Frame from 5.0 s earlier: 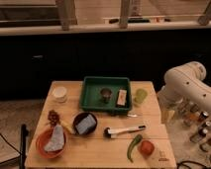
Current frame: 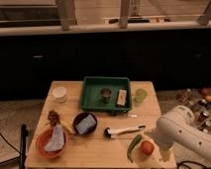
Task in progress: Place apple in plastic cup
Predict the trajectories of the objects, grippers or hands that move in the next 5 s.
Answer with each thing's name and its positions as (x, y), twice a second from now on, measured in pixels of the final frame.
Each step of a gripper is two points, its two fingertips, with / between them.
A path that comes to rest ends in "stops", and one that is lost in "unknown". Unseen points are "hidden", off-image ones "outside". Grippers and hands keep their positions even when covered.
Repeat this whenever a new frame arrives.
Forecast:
red apple: (147, 148) (147, 148) (147, 148) (147, 148) (147, 148) (147, 148) (149, 145) (151, 143) (153, 140) (155, 138) (157, 135)
robot's right gripper: (165, 159)/(147, 134) (166, 161)/(146, 138) (166, 161)/(144, 140) (165, 161)/(144, 139) (162, 161)/(142, 139) (157, 157)/(144, 144) (151, 150)/(149, 149) (152, 148)/(151, 147) (155, 138)/(153, 137) (156, 131)/(155, 130) (159, 136)/(151, 128)

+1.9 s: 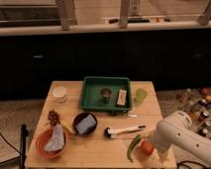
red apple: (147, 148) (147, 148) (149, 146) (151, 143) (152, 141) (154, 138) (156, 136) (155, 134) (153, 133) (153, 133) (152, 132)
robot's right gripper: (162, 161)/(142, 139) (158, 158)/(143, 142) (151, 151)/(148, 148) (151, 150)/(150, 148) (154, 139)/(153, 138) (156, 132)/(155, 131) (158, 135)/(152, 129) (158, 135)/(149, 128) (154, 133)/(150, 129) (155, 133)/(147, 128) (154, 132)/(146, 127)

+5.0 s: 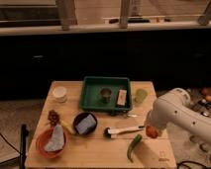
red apple: (152, 132) (153, 127) (154, 122) (154, 116) (152, 107) (152, 101) (149, 97) (146, 93) (144, 89) stops
robot's right gripper: (154, 132)/(146, 127) (153, 128)/(150, 126) (152, 121)/(150, 120) (152, 114)/(150, 113) (151, 105)/(149, 104) (150, 100)/(148, 99) (147, 95)/(146, 95) (143, 92)/(142, 91) (142, 88)/(140, 88) stops

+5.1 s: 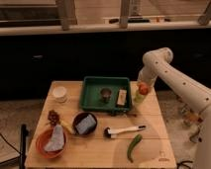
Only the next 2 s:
red apple: (143, 89) (142, 89) (139, 87) (140, 91) (141, 93)
robot's right gripper: (142, 89)/(140, 88) (145, 92)/(135, 86) (149, 93)/(131, 83) (149, 91)/(130, 81) (149, 90)/(130, 80)

